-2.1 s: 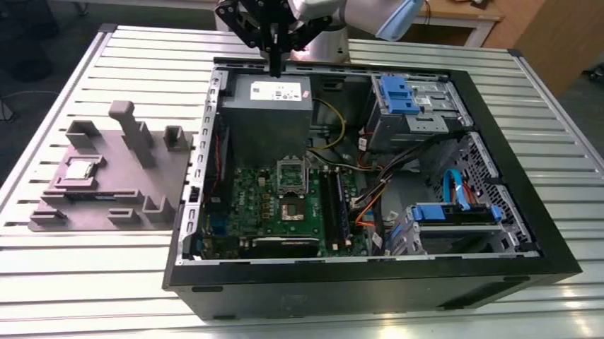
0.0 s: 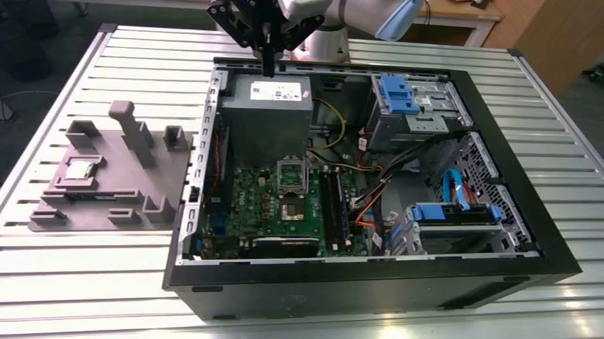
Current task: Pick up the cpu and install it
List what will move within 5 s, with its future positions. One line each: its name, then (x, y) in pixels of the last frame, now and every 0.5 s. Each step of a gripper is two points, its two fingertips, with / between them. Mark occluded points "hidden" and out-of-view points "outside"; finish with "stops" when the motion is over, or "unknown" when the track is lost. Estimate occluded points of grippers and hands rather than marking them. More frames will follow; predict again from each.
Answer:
gripper: (272, 72)/(272, 72) (271, 72)/(271, 72) (270, 72)/(270, 72) (270, 72)/(269, 72) (259, 72)/(259, 72) (258, 72)/(258, 72) (257, 72)/(257, 72) stops

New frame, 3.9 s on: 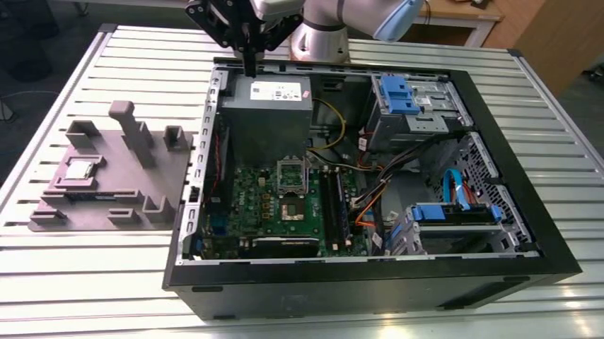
gripper: (255, 72)/(255, 72) (254, 73)/(254, 73) (254, 73)/(253, 73) (251, 73)/(251, 73) (250, 74)/(250, 74) (244, 74)/(244, 74) (244, 74)/(244, 74) (242, 74)/(241, 74) (239, 74)/(239, 74) (235, 74)/(235, 74) (233, 74)/(233, 74)

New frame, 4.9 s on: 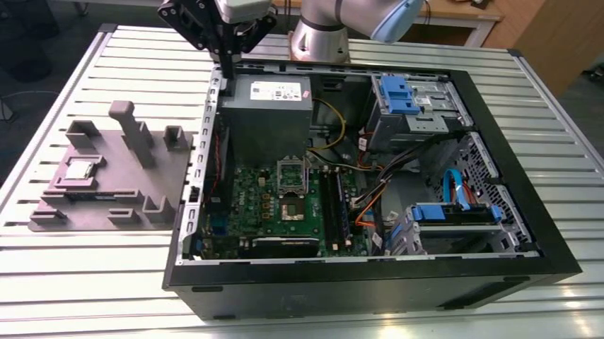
gripper: (234, 74)/(233, 74) (232, 74)/(232, 74) (231, 74)/(231, 74) (230, 74)/(230, 74) (227, 74)/(227, 74) (225, 74)/(225, 74) (223, 74)/(223, 74) (220, 74)/(220, 74) (218, 74)/(218, 74) stops

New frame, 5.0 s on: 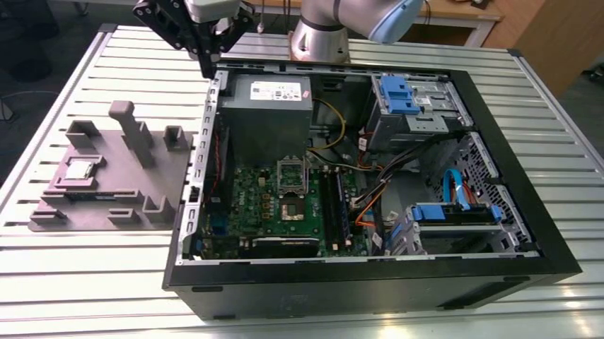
gripper: (214, 74)/(214, 74) (213, 74)/(213, 74) (211, 74)/(211, 74) (209, 74)/(209, 74) (207, 74)/(207, 74) (206, 74)/(206, 74) (204, 74)/(204, 74) (203, 74)/(203, 74) stops

